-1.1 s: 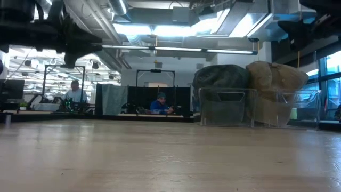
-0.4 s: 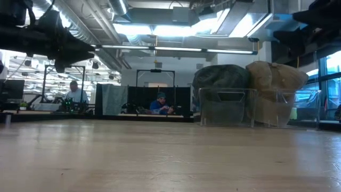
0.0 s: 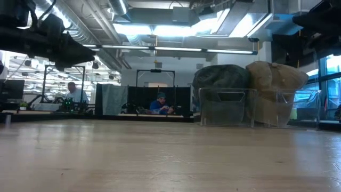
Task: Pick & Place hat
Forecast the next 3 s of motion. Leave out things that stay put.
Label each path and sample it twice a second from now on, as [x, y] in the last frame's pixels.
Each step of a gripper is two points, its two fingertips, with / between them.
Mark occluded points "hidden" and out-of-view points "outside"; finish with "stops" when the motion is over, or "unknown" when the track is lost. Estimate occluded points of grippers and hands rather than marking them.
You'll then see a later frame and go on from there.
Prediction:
robot's right gripper: [291, 20]/[273, 37] [291, 32]/[272, 48] stops

